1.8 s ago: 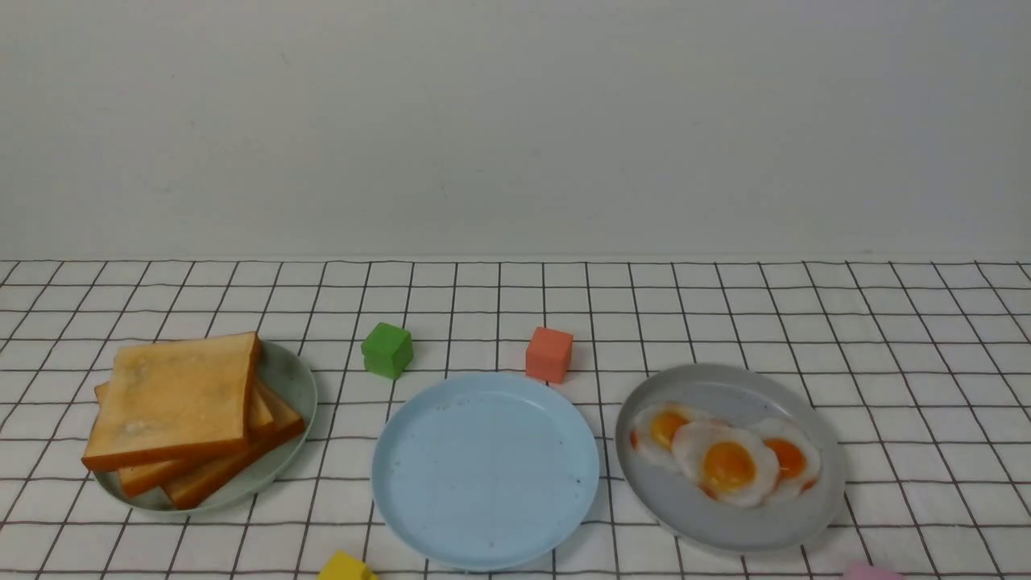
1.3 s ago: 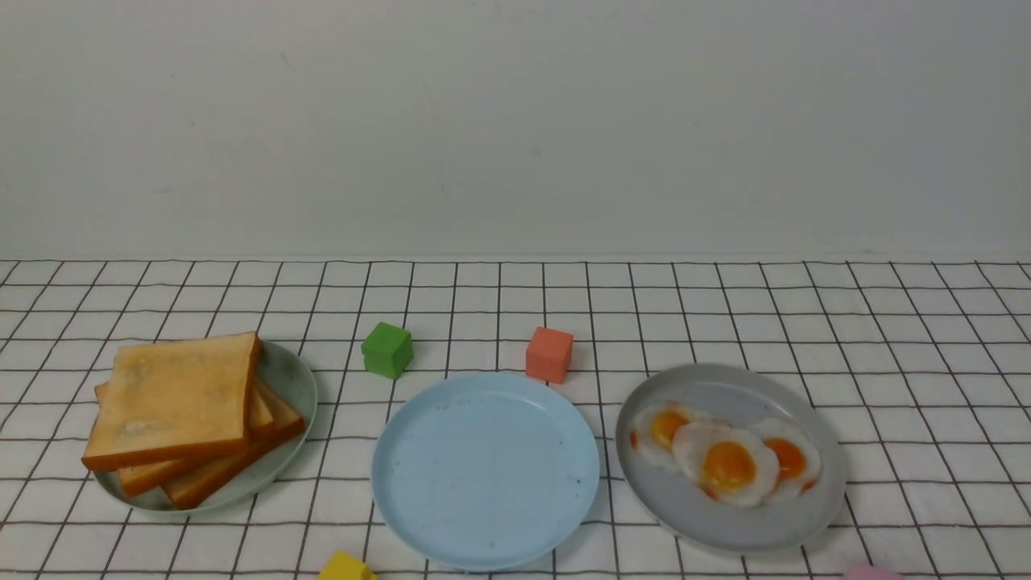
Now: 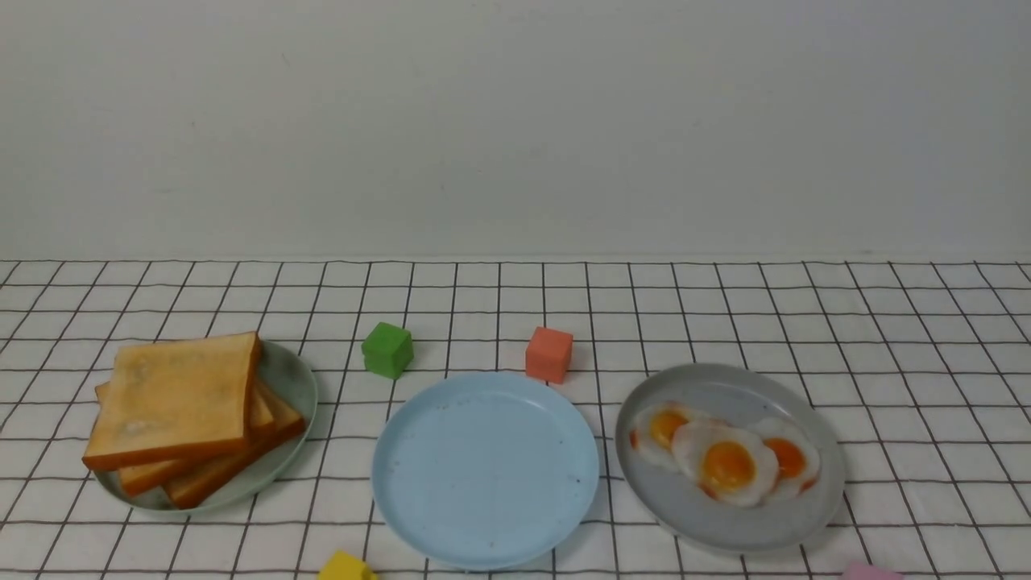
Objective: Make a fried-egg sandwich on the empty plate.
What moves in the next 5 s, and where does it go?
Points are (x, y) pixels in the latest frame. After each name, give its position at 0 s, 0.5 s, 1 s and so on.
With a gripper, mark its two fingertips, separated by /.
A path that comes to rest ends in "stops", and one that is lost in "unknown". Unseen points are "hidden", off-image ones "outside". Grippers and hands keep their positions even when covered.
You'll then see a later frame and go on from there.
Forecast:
toast slice: (174, 401) (174, 401) (174, 401) (174, 401) (175, 402) (159, 390) (305, 304) (449, 381) (500, 439) (490, 456) (478, 470)
robot's left gripper: outside (88, 380)/(129, 368) outside/(33, 371) (56, 420)/(90, 403) (84, 433)/(133, 408) (92, 425)/(106, 419) (187, 289)/(199, 284) (444, 420)/(454, 418) (441, 461)/(457, 456) (413, 453)/(434, 447) (392, 457)/(445, 444)
robot's right gripper: outside outside (869, 491)/(905, 492) (867, 492)/(903, 493) (867, 493)/(903, 493) (868, 494)/(903, 495) (870, 503)/(905, 503) (870, 504)/(905, 504) (871, 504)/(907, 504) (871, 506)/(907, 506) (857, 473)/(894, 472)

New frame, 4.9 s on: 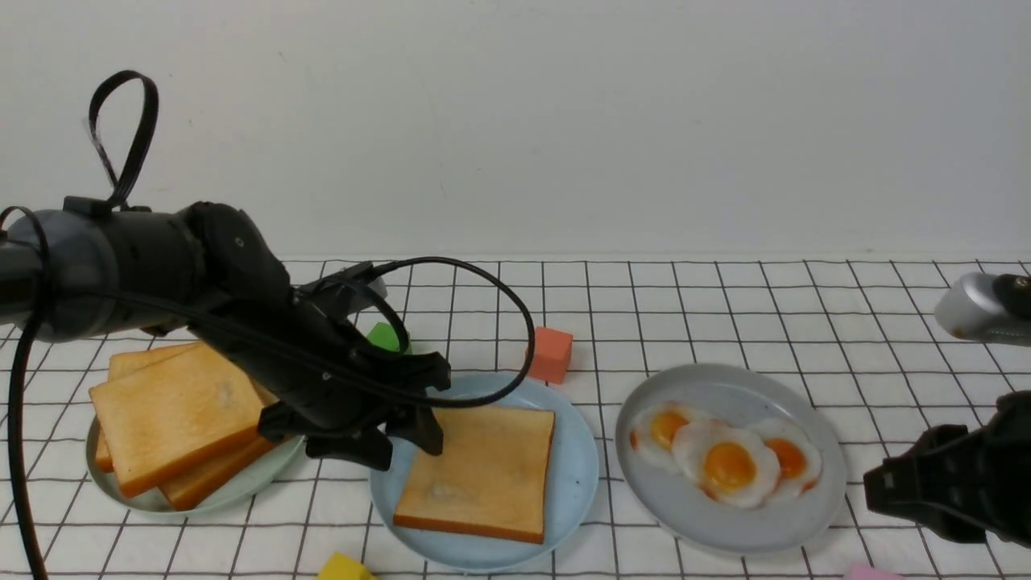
fried egg: (727, 462) (727, 462) (726, 462) (725, 462) (724, 462) (722, 462) (723, 463) (723, 465) (715, 461) (643, 422) (518, 419)
fried egg: (776, 461) (776, 461) (776, 461) (775, 462) (775, 462) (775, 462) (775, 462) (774, 463) (770, 471) (765, 482) (765, 482)
robot's left gripper: (394, 458)/(441, 446) (360, 353)/(414, 355) (465, 562)/(465, 562) (479, 541)/(479, 541) (479, 541)/(479, 541) (478, 541)/(478, 541) (477, 541)/(478, 541) (476, 541)/(478, 544) (475, 545)/(478, 550) (384, 524)/(388, 530) (192, 523)/(200, 528)
robot's right gripper: (866, 492)/(901, 491) (811, 402)/(866, 392) (755, 436)/(794, 416) (720, 457)/(753, 442) (749, 445)/(751, 444) (756, 432)/(756, 432) (729, 436)/(748, 421) (697, 437)/(712, 420) (704, 436)/(708, 431) (684, 336)/(686, 334) (494, 399)/(497, 397)

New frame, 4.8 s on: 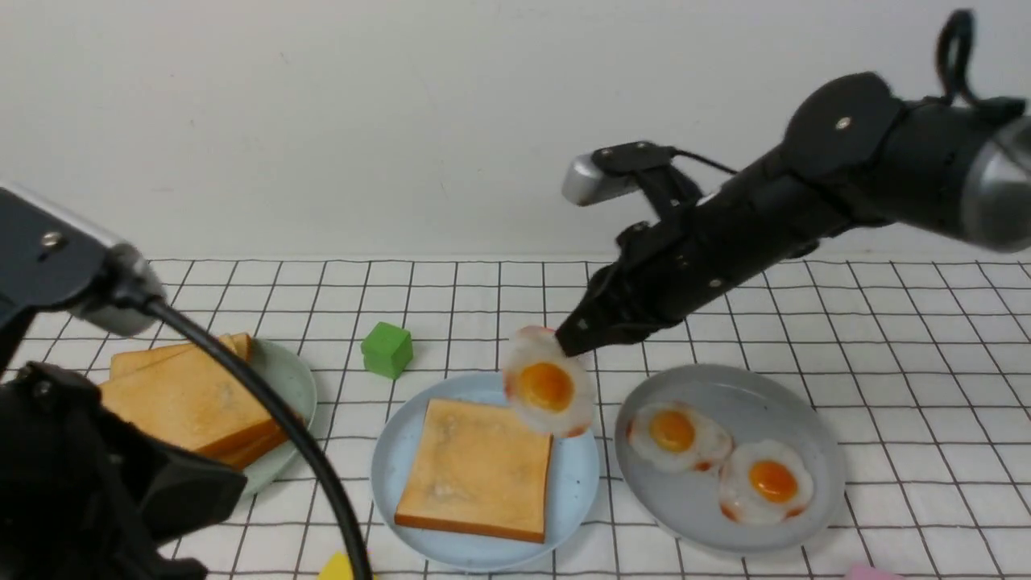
toast slice: (180, 412) (180, 412) (180, 412) (180, 412) (180, 412) (175, 388) (168, 358) (243, 346) (459, 428) (495, 445) (481, 453)
fried egg: (548, 382) (474, 474) stops
robot's left gripper: (227, 487)/(234, 492) (187, 564)/(194, 570) (226, 454)/(237, 455) (20, 387)/(50, 367) (67, 440)/(119, 401) (93, 452)/(134, 419) (102, 431)/(110, 425) (164, 337)/(169, 334) (402, 430)/(406, 428) (435, 433)/(438, 432) (414, 445)/(420, 443)
robot's right gripper: (568, 341)/(570, 339) (479, 421)/(490, 415) (566, 323)/(609, 291) (616, 412)/(655, 370) (570, 404)/(601, 353) (570, 407)/(601, 356) (573, 415)/(604, 363) (703, 427)/(755, 393) (757, 407)/(810, 369) (782, 410)/(833, 367) (781, 406)/(831, 363)

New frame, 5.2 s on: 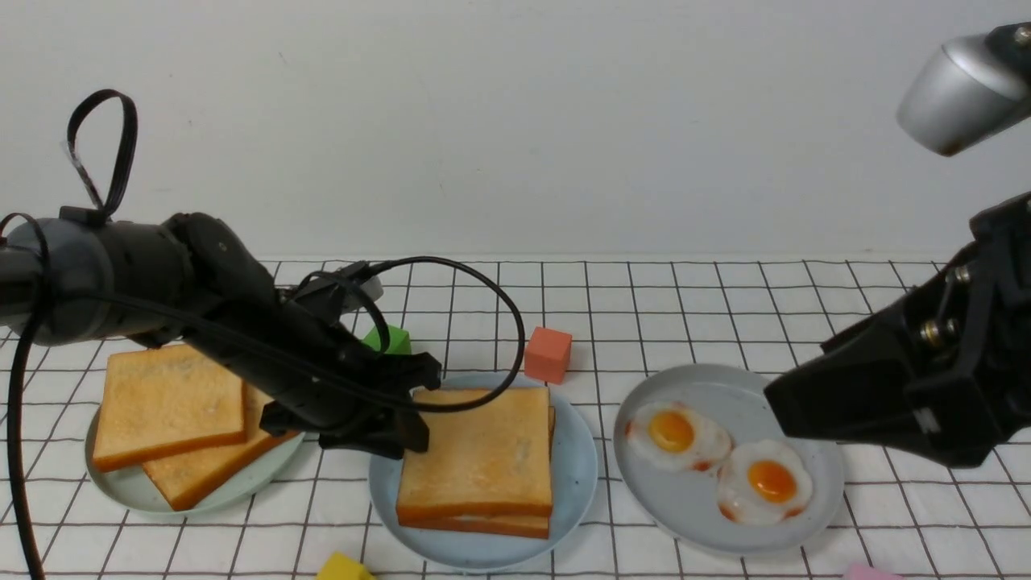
robot's left gripper: (405, 448)/(426, 442) (340, 417)/(400, 410) (297, 444)/(297, 444) outside outside outside outside outside stops
robot's right gripper: (781, 406)/(831, 363) (784, 405)/(832, 362) (858, 361)/(858, 361) outside outside outside outside outside outside outside outside

